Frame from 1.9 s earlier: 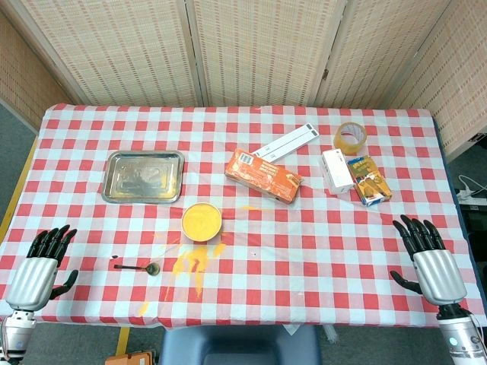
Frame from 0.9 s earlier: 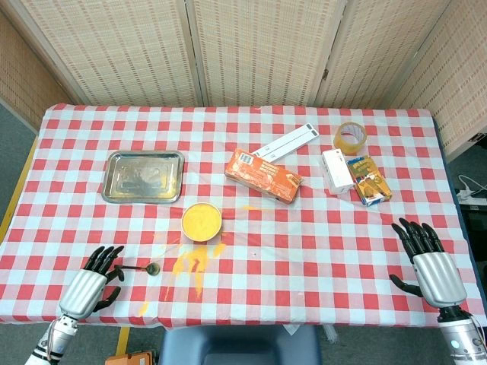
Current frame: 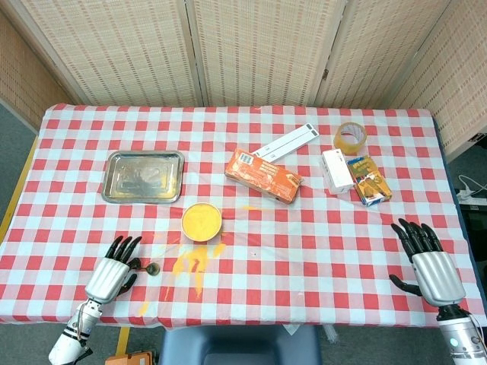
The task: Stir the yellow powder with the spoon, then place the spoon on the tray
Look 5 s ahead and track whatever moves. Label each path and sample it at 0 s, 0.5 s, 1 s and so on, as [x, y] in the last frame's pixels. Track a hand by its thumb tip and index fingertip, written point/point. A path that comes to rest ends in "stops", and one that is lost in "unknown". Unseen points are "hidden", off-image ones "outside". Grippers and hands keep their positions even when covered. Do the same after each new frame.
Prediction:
small metal spoon: [139, 268] [139, 268] [138, 268] [133, 265] [139, 250] [170, 232] [185, 218] [190, 218] stops
left hand: [135, 275]/[139, 267] [141, 271]/[142, 266] [141, 271]/[142, 266] [137, 268]/[137, 263] [142, 253]/[143, 248] [172, 235]/[173, 230] [187, 221]/[190, 215] [191, 220]/[195, 214] [189, 219]/[193, 213] [177, 209]/[180, 201] [171, 207]/[176, 199]
right hand: [390, 276]/[393, 224] [392, 275]/[393, 224] [393, 275]/[394, 224] [391, 276]/[393, 224] [391, 276]/[393, 224] [394, 274]/[398, 222] stops

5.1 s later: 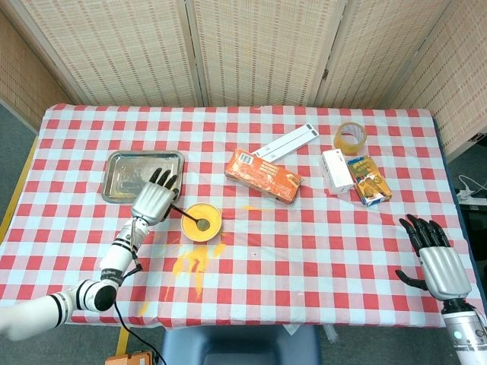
left hand: [170, 207]/[175, 198] [164, 208]/[170, 195] [161, 209]/[167, 195] [168, 207]/[173, 198] [169, 209]/[174, 200] stops

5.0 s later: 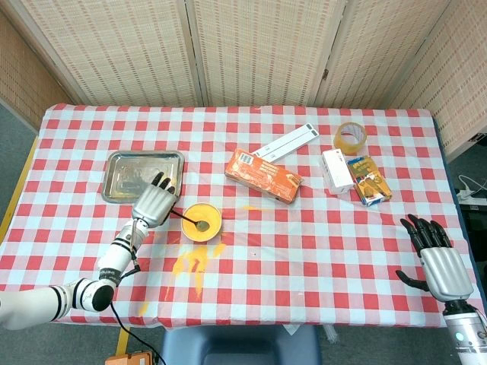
left hand: [170, 211]/[175, 205] [167, 214]/[172, 206] [166, 215]/[171, 208] [166, 216]/[170, 208] [166, 217]/[170, 209] [167, 217]/[170, 210] [169, 215]/[174, 208] [162, 208]/[165, 202] [162, 208]/[164, 203] [165, 213]/[166, 208] [167, 212]/[169, 207]

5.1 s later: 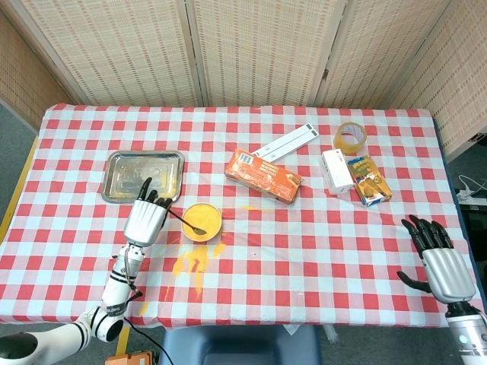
small metal spoon: [186, 222] [189, 222] [191, 215] [190, 210] [184, 220] [185, 218] [186, 210] [190, 202] [190, 208] [189, 213] [184, 203]
left hand: [167, 211]/[170, 206] [172, 211]/[174, 206] [174, 205]/[177, 200] [172, 200]/[174, 195] [167, 210]/[169, 205] [168, 209]/[170, 204] [171, 200]/[173, 194] [174, 194]/[176, 188] [174, 199]/[176, 194] [170, 204]/[173, 197] [166, 195]/[168, 189]

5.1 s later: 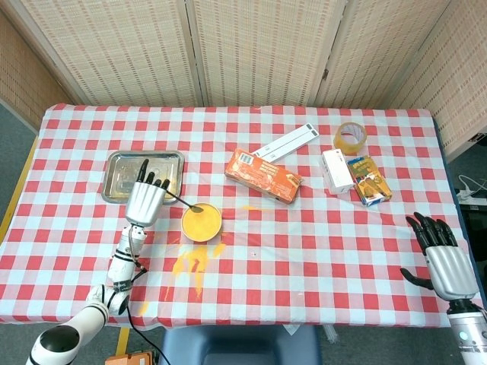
small metal spoon: [183, 202] [190, 209] [186, 215] [184, 217] [184, 222] [184, 217] [185, 208] [175, 195] [158, 183] [145, 186] [145, 189]
left hand: [165, 193]/[167, 187] [173, 203]/[175, 197] [166, 208]/[168, 202] [163, 209]/[166, 204] [166, 214]/[169, 208] [169, 208]/[171, 202] [168, 199]/[171, 193] [156, 187]/[157, 181] [137, 177]/[138, 170] [126, 181]/[127, 173] [133, 184]/[128, 166]
right hand: [401, 269]/[406, 217] [400, 269]/[405, 217] [396, 272]/[400, 221] [394, 273]/[397, 221] [396, 272]/[399, 220] [399, 270]/[403, 219] [400, 269]/[406, 217] stops

